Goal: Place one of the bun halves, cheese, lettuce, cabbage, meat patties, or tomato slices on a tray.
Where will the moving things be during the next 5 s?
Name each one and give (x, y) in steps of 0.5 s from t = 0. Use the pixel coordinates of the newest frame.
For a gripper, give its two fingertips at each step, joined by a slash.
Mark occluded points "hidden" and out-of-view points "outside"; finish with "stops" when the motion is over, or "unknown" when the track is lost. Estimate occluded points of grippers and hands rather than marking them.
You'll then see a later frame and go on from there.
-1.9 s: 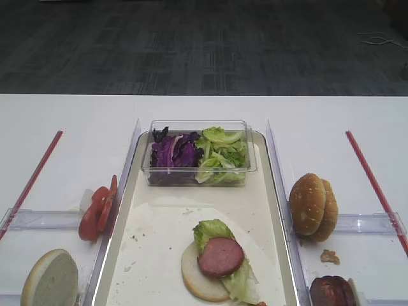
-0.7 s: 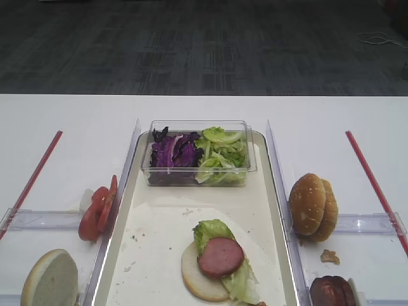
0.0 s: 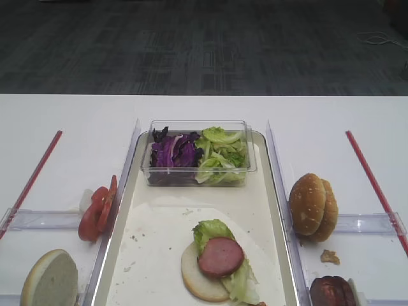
black robot gripper: outside outside (0, 118)/(29, 119) (26, 98)/(54, 99) (44, 100)/(70, 101) (79, 96)/(103, 95) (122, 101)/(144, 101) (149, 133)/(171, 131) (159, 144)/(179, 142) (159, 168)/(175, 166) (161, 169)/(170, 167)

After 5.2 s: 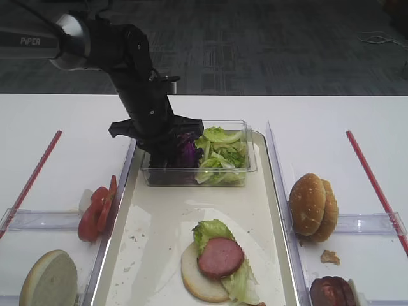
purple cabbage strip: (172, 152) (172, 152) (175, 136) (173, 121) (174, 124) (184, 158) (193, 192) (198, 229) (195, 266) (213, 263) (216, 263)
black robot gripper: (162, 169)/(168, 168) (163, 169)/(169, 168) (170, 151)/(175, 149) (168, 135)/(173, 134) (169, 139)/(174, 137) (178, 171)/(184, 171) (187, 204)/(193, 204) (192, 240)/(199, 241) (190, 275)/(196, 277) (210, 271)/(216, 272) (216, 270)/(222, 271)

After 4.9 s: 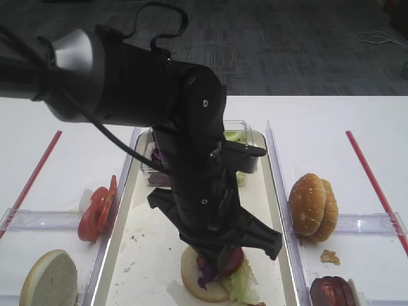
black robot gripper: (215, 270)/(221, 272) (217, 268)/(223, 270) (216, 268)/(222, 269) (211, 265)/(217, 266) (213, 265)/(219, 267) (209, 263)/(227, 271) (198, 261)/(235, 277) (189, 242)/(233, 262) (172, 209)/(215, 226) (149, 187)/(190, 197) (112, 167)/(152, 173)

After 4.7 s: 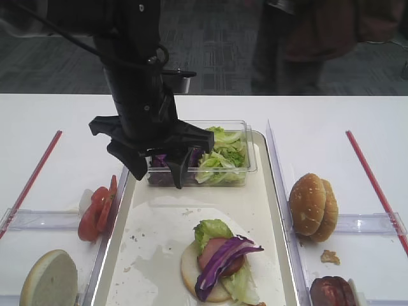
black robot gripper: (139, 180)/(179, 189) (90, 156)/(131, 161) (41, 132)/(84, 133) (15, 127)/(55, 125) (4, 133)/(40, 131) outside outside outside outside outside outside

